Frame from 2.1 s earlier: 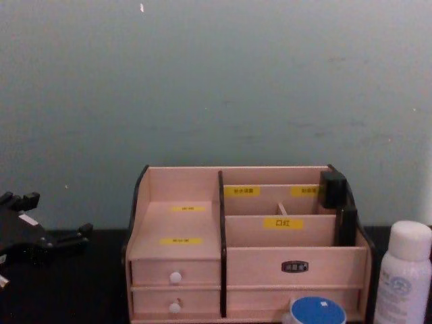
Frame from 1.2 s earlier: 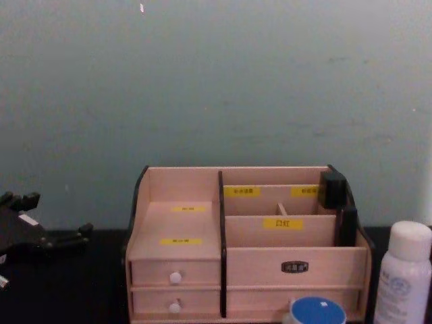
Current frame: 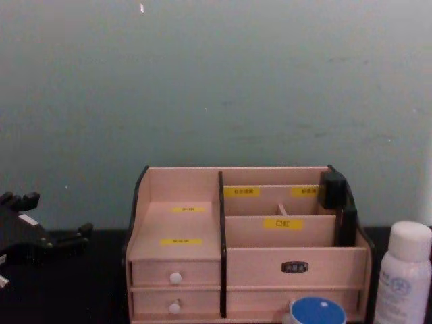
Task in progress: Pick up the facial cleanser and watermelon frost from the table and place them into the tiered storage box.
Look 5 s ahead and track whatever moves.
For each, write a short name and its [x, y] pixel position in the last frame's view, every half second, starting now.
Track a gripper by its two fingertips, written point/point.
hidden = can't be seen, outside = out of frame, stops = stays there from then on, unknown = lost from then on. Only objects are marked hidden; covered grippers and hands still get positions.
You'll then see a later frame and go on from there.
white spray bottle: [403, 292] [403, 292] [403, 292] [403, 292] [403, 292] [403, 292] [403, 292] [403, 292] [403, 290] [408, 263] [394, 186]
robot's right gripper: [430, 244]/outside outside outside [421, 310]/outside [398, 311]/outside [381, 311]/[417, 279] [377, 308]/[413, 276] [382, 303]/[408, 280] [384, 301]/[406, 282] [396, 277]/[417, 259] [381, 184]/[401, 170]

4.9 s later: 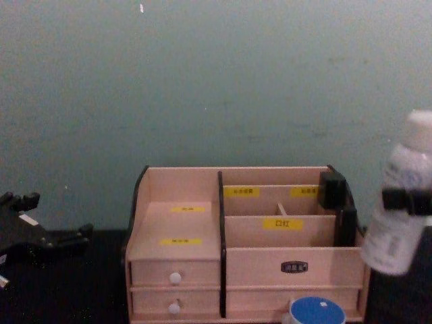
white spray bottle: [404, 194] [354, 156] [308, 140] [280, 142] [272, 150] [268, 152] [264, 164] [261, 181] [261, 189] [260, 189] [257, 194]
robot's right gripper: [391, 205]/[412, 191] [336, 150]/[358, 140] [287, 141]/[310, 132] [264, 144]/[287, 135] [256, 152]/[279, 144] [253, 154]/[275, 146] [249, 165]/[271, 157] [246, 185]/[269, 176] [246, 192]/[269, 182] [246, 191]/[269, 182] [239, 195]/[276, 179]

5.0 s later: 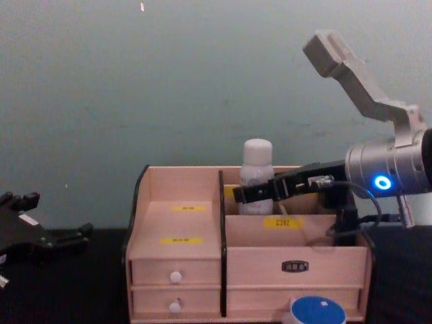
clear jar with blue lid: [315, 323] [315, 323] [315, 323] [315, 323] [315, 323] [315, 323] [315, 323] [315, 323] [315, 323] [315, 323] [320, 314]
robot's right gripper: [239, 195]/[276, 179] [239, 194]/[277, 178] [259, 186]/[296, 169] [309, 254]/[340, 224] [325, 306]/[350, 266] outside/[344, 291] outside/[335, 298] outside/[326, 297] outside/[326, 296] outside/[322, 300] outside/[322, 301]

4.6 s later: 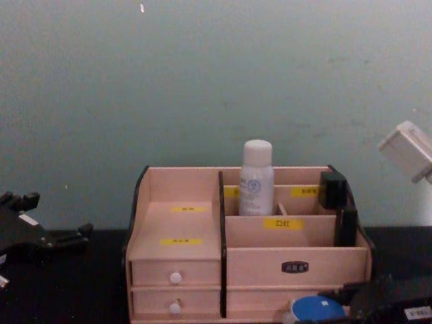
clear jar with blue lid: [315, 323] [321, 311] [326, 298] [296, 239] [253, 198] [213, 180] [188, 181] [185, 194] [182, 203] [181, 206] [181, 209]
robot's right gripper: outside/[321, 301] outside/[322, 301] [311, 296]/[330, 269] [284, 226]/[304, 204] [239, 188]/[262, 170] [197, 168]/[222, 152] [171, 172]/[197, 157] [166, 186]/[193, 171] [164, 196]/[190, 180] [164, 197]/[191, 181] [160, 200]/[196, 178]

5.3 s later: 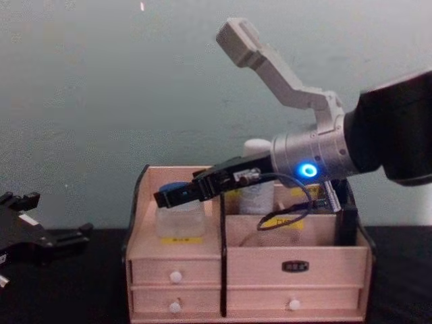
robot's right gripper: [160, 200]/[196, 178] [159, 197]/[196, 176] [161, 175]/[198, 155] [199, 167]/[234, 147] [275, 170]/[311, 150] [334, 146]/[378, 133] [367, 171]/[418, 160] [371, 202]/[422, 189] [367, 216]/[417, 201] stops

